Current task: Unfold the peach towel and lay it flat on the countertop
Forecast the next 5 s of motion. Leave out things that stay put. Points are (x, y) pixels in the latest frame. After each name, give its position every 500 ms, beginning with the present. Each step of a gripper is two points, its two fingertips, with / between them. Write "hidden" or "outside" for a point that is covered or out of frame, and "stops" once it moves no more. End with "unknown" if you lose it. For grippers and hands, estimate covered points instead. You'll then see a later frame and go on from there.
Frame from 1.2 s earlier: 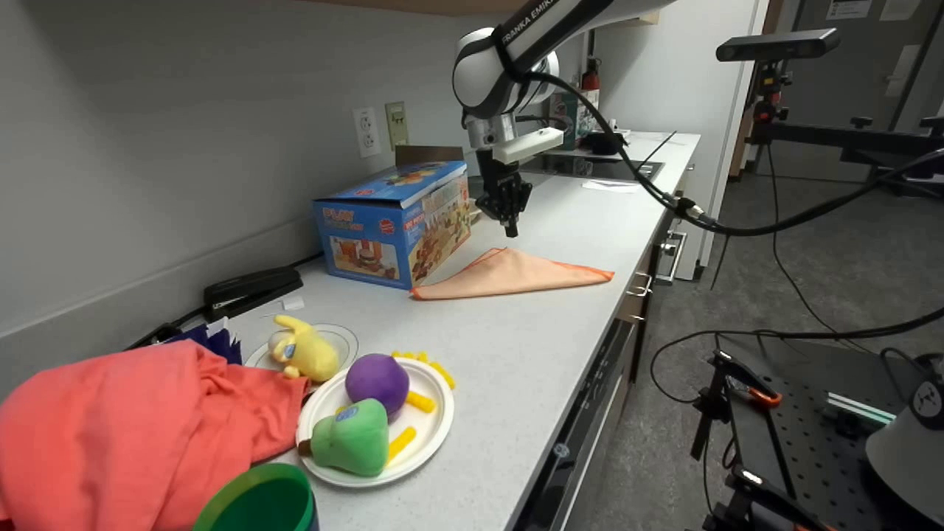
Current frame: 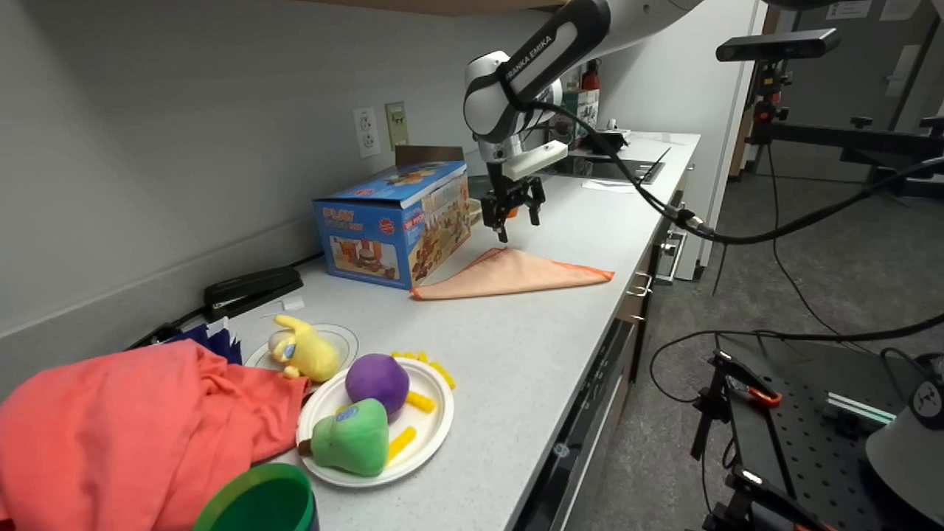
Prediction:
gripper: (535, 224)/(506, 240) (536, 229)/(511, 240) (529, 240)/(513, 248) (522, 245)/(515, 249) (518, 247)/(518, 247) (520, 234)/(519, 235) (526, 214)/(526, 214) (530, 220)/(530, 220) (532, 242)/(532, 242) (535, 255)/(535, 255) (522, 259)/(522, 259)

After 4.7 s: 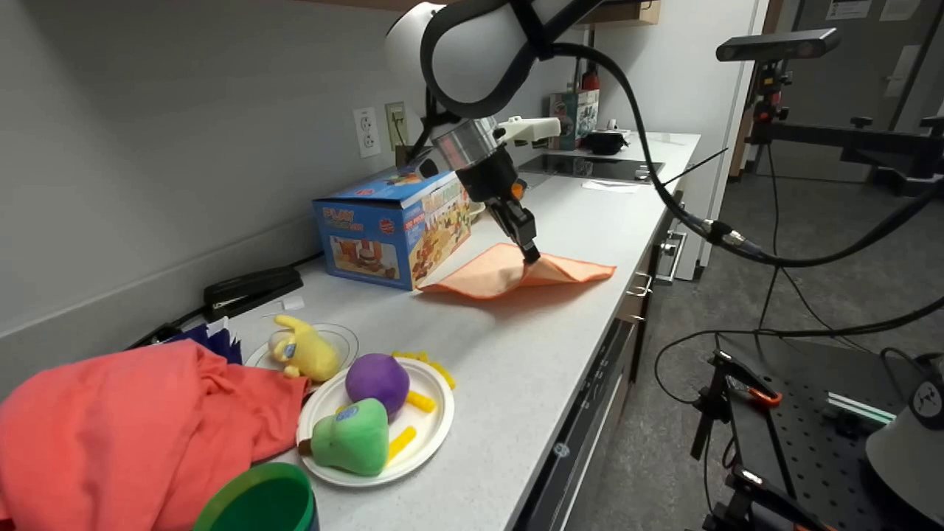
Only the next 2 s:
peach towel: (513, 274) (511, 281) (510, 288) stops
gripper: (533, 256)/(533, 257) (509, 263)/(509, 264) (502, 265)/(508, 273) (491, 244)/(502, 266) (489, 215)/(490, 238)

